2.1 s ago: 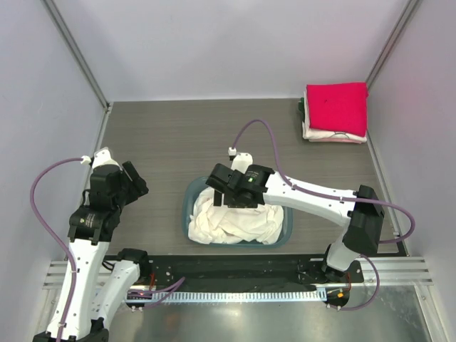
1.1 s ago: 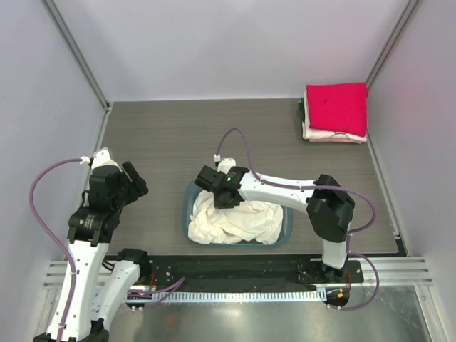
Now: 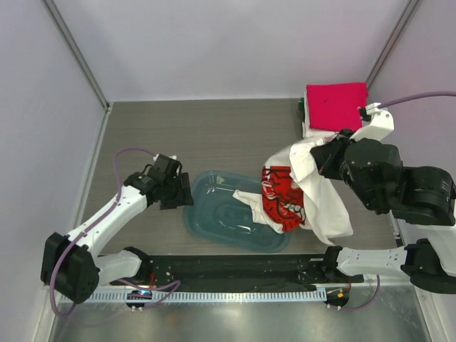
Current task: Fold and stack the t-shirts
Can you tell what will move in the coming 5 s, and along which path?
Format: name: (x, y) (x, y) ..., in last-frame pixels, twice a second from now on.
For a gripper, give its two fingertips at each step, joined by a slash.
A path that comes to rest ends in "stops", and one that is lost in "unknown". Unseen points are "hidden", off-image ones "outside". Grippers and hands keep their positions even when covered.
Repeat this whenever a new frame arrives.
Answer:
white t-shirt with red print: (299, 191) (303, 190) (281, 179) (271, 196) (269, 205) (269, 205) (269, 212) (269, 212) (269, 212) (269, 212) (267, 208)
teal plastic bin: (238, 212) (241, 186) (160, 159) (124, 144) (117, 120) stops
robot's left gripper: (177, 206)/(192, 203) (192, 200)/(193, 200) (120, 189)/(121, 187) (125, 181)/(125, 179) (124, 153)/(123, 145) (131, 164)/(132, 144) (124, 193)/(135, 176) (121, 198)/(134, 182) stops
robot's right gripper: (316, 149)/(317, 149) (338, 150)/(339, 150) (340, 149)/(340, 149) (304, 180)/(305, 180) (293, 195)/(293, 196) (295, 202)/(316, 207) (245, 189)/(267, 188) (190, 168)/(207, 162) (190, 163)/(204, 158) (193, 167)/(201, 164) (199, 165)/(199, 165)

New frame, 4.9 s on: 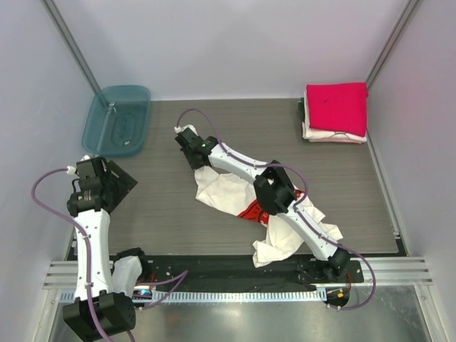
white t-shirt with red print: (269, 212) (258, 191) (221, 178) (218, 201) (219, 207) (221, 204) (229, 181) (240, 170) (236, 191) stops
robot's left gripper: (121, 198)/(135, 183) (119, 199)/(133, 183) (119, 199)/(132, 184) (156, 204)/(169, 195) (165, 223)/(176, 217) (172, 220)/(172, 220) (148, 134)/(148, 134) (146, 157)/(148, 156) (155, 213)/(166, 205) (170, 235)/(180, 228) (172, 237)/(179, 232)
robot's right gripper: (198, 165)/(198, 165) (186, 117)/(186, 117) (318, 119)/(318, 119) (287, 184)/(287, 184) (290, 189)/(290, 189) (292, 189)/(292, 189) (328, 110)/(328, 110) (341, 148)/(341, 148) (319, 174)/(319, 174) (311, 181)/(311, 181) (310, 183)/(310, 183)

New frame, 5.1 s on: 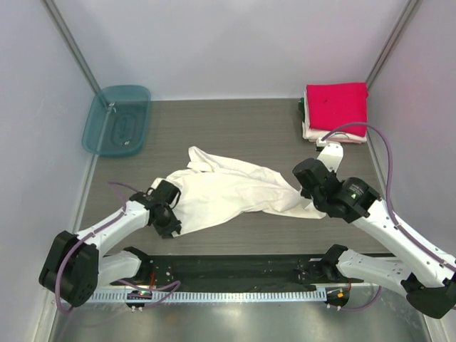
white t-shirt with red print: (235, 192) (237, 187) (241, 181) (239, 189) (227, 217) (216, 221) (218, 208) (218, 208) (221, 203) (234, 182) (234, 181)
robot's left gripper: (174, 236)/(178, 233) (175, 202)/(175, 202) (123, 146)/(123, 146) (41, 147)/(42, 147) (23, 135)/(23, 135) (130, 140)/(130, 140) (123, 158)/(142, 147) (135, 194)/(153, 183) (144, 195)/(160, 186) (161, 167)/(176, 160) (147, 193)/(162, 182)
robot's right gripper: (309, 183)/(310, 183) (314, 175)/(315, 175) (370, 138)/(370, 138) outside outside (281, 94)/(281, 94) (269, 115)/(293, 112) (244, 160)/(265, 163) (254, 156)/(274, 162) (265, 130)/(283, 138) (252, 135)/(274, 140)

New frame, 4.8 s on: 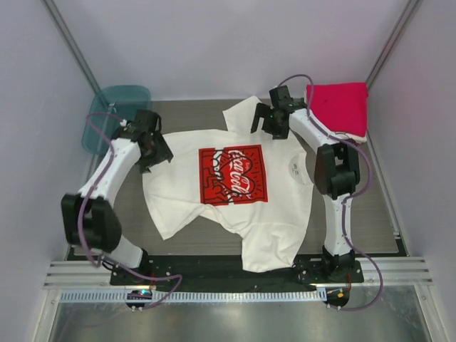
white t-shirt with red print: (234, 181) (234, 181) (234, 181) (233, 181) (232, 184) (230, 181) (229, 179) (227, 170) (229, 163) stops
robot's left gripper: (151, 171)/(168, 162) (156, 236)/(166, 226) (168, 232)/(169, 231) (146, 203)/(146, 203) (142, 224)/(142, 224) (142, 225)/(142, 225) (143, 225)/(143, 225) (142, 206)/(142, 206) (140, 186)/(140, 186) (129, 176)/(146, 163) (122, 200)/(140, 187)
robot's right gripper: (252, 132)/(272, 138) (275, 173)/(298, 181) (284, 191)/(308, 201) (284, 204)/(307, 215) (263, 237)/(286, 241) (266, 266)/(285, 265) (270, 248)/(271, 248) (271, 187)/(271, 187) (278, 163)/(278, 163) (270, 135)/(292, 135) (263, 173)/(282, 176)

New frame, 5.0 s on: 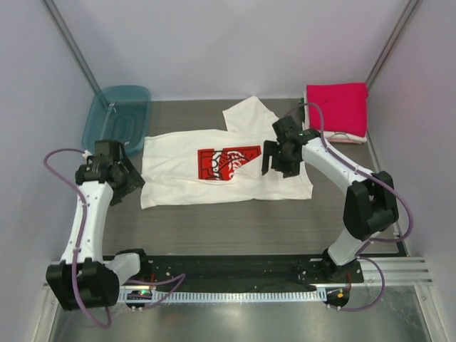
white t-shirt with red print: (229, 162) (229, 162) (229, 162) (229, 162) (229, 162) (229, 162) (229, 162) (231, 160) (229, 179) (230, 187) (231, 190)
robot's left gripper: (122, 199)/(140, 186) (124, 202)/(141, 189) (124, 200)/(141, 187) (125, 200)/(142, 188) (140, 216)/(151, 202) (136, 210)/(144, 194) (141, 208)/(146, 197) (143, 193)/(143, 193) (136, 209)/(137, 207) (120, 215)/(129, 191) (113, 201)/(132, 185)
robot's right gripper: (264, 173)/(284, 176) (253, 167)/(270, 170) (246, 155)/(263, 159) (259, 131)/(276, 136) (296, 180)/(315, 188) (300, 193)/(313, 202) (303, 193)/(304, 194) (309, 193)/(310, 194) (314, 208)/(315, 209) (315, 186)/(328, 202) (283, 118)/(301, 125)

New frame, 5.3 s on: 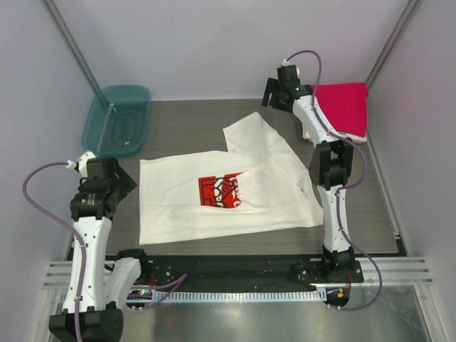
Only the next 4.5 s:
robot's left gripper: (110, 199)/(128, 184) (107, 199)/(124, 184) (107, 199)/(124, 184) (108, 199)/(125, 184) (126, 175)/(140, 164) (148, 152)/(160, 145) (148, 159)/(161, 152) (155, 158)/(155, 158) (147, 146)/(147, 146) (140, 161)/(140, 161)
robot's right gripper: (263, 105)/(280, 109) (246, 109)/(262, 109) (252, 114)/(260, 113) (255, 117)/(255, 117) (288, 100)/(288, 100) (285, 124)/(285, 124) (283, 135)/(283, 135) (281, 137)/(282, 138) (281, 128)/(281, 128) (287, 137)/(288, 137)

